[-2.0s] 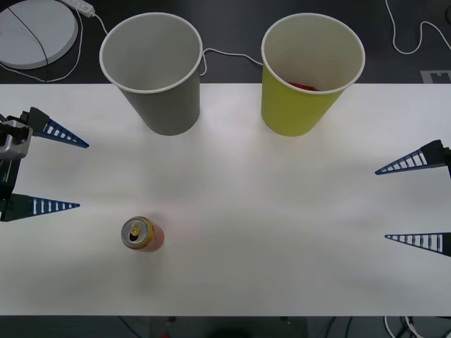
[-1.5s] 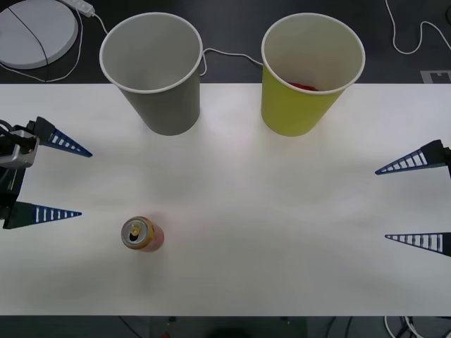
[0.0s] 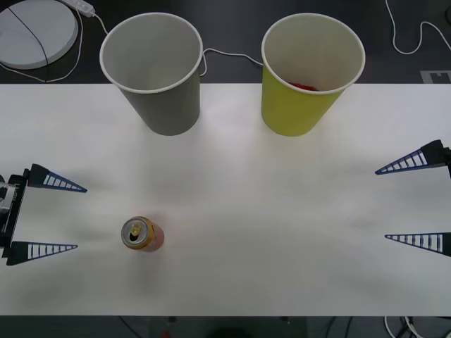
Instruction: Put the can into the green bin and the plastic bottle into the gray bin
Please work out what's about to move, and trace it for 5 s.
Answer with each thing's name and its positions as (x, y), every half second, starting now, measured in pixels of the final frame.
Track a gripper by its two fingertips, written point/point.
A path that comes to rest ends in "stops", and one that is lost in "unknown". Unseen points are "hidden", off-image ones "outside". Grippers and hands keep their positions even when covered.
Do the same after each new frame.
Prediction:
red and gold soda can: (143, 234) (143, 234) (143, 234) (143, 234) (143, 234) (143, 234) (143, 230) (143, 226) (140, 221) (119, 205) (95, 178)
robot's left gripper: (76, 246)/(86, 195) (76, 256)/(85, 206) (93, 262)/(100, 213) (114, 264)/(118, 215) (137, 263)/(138, 215) (154, 259)/(154, 212) (162, 252)/(162, 212) (163, 237)/(163, 226) (156, 231)/(156, 220) (134, 209)/(135, 199) (110, 182)/(109, 173)

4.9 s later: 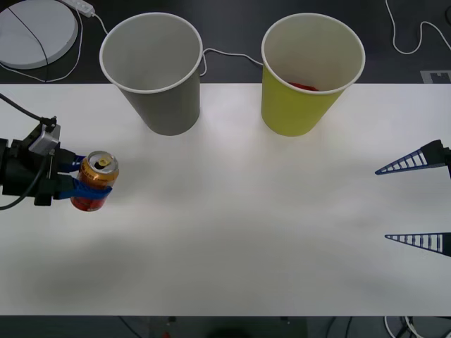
red and gold soda can: (94, 181) (97, 158) (108, 132) (172, 88) (236, 45) (293, 10) (323, 10) (336, 13) (333, 27) hidden hidden
robot's left gripper: (114, 186)/(113, 176) (105, 167)/(104, 156) (128, 142)/(127, 131) (176, 105)/(173, 94) (246, 53)/(240, 44) (315, 9)/(306, 2) (348, 5)/outside (354, 6)/outside (373, 11)/outside (361, 7)/outside outside

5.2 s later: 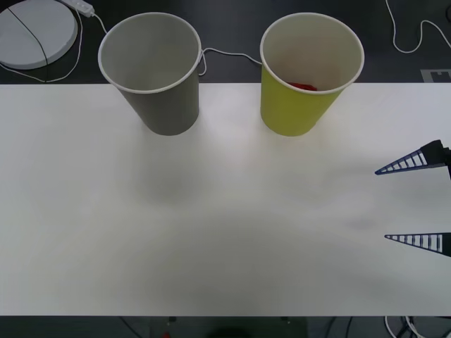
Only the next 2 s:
robot's left gripper: outside (193, 19)/outside (128, 75)/(131, 31) (91, 140)/(97, 85) (58, 183)/(70, 123)

